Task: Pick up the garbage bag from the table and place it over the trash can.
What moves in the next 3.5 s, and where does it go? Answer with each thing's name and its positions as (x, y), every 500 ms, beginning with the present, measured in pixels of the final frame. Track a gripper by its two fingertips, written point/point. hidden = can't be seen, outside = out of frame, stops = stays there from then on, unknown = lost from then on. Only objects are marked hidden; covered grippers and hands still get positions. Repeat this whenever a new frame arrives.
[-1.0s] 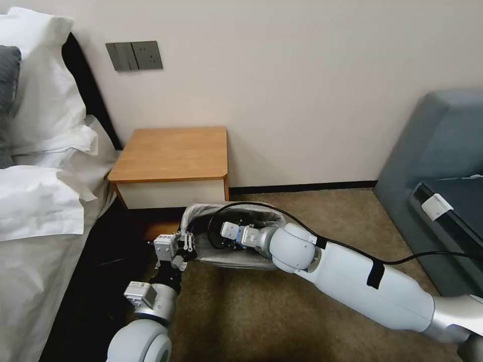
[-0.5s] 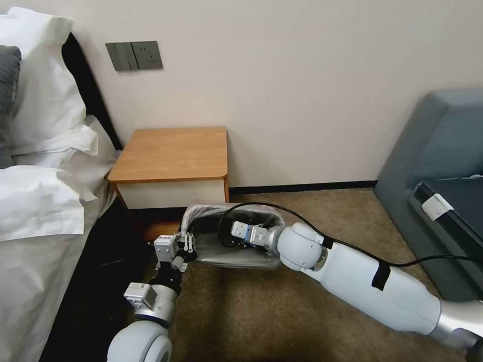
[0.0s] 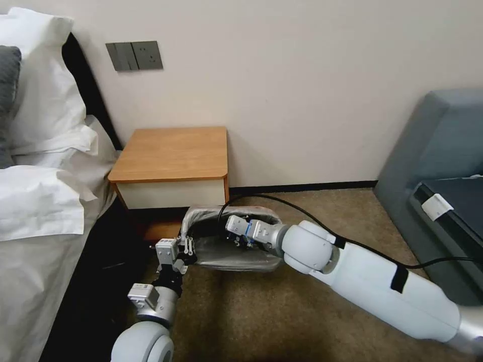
green trash can: (232, 241) (225, 252) (225, 267) (229, 279) (231, 286) (227, 287) stops
gray garbage bag: (232, 238) (225, 251) (225, 264) (229, 274) (231, 281) (227, 281) stops
robot's left gripper: (190, 221)/(192, 221) (183, 239)/(185, 238) (182, 259)/(184, 258) (185, 265)/(187, 264) (190, 272)/(193, 272) (182, 276)/(196, 272) (170, 275)/(201, 267) (138, 237)/(174, 236)
robot's right gripper: (224, 227)/(224, 227) (233, 213)/(232, 213) (307, 196)/(292, 203) (326, 208)/(291, 222) (330, 206)/(293, 219) (335, 201)/(297, 212) (336, 200)/(298, 210) (343, 231)/(306, 237)

